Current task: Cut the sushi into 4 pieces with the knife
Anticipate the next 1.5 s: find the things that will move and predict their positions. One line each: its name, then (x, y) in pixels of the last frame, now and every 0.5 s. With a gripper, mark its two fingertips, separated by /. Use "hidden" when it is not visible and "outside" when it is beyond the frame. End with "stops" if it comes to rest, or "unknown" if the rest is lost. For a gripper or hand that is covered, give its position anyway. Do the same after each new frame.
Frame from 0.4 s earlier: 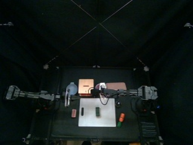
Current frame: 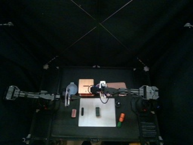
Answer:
red knife: hidden (100, 89) (100, 92) (99, 97)
left gripper: (80, 98)/(80, 97) (80, 97)/(80, 96) (80, 95)/(80, 94) (86, 100)/(85, 93)
right gripper: (98, 90)/(98, 91) (102, 89)/(102, 90) (105, 92)/(105, 93) (104, 96)/(104, 97)

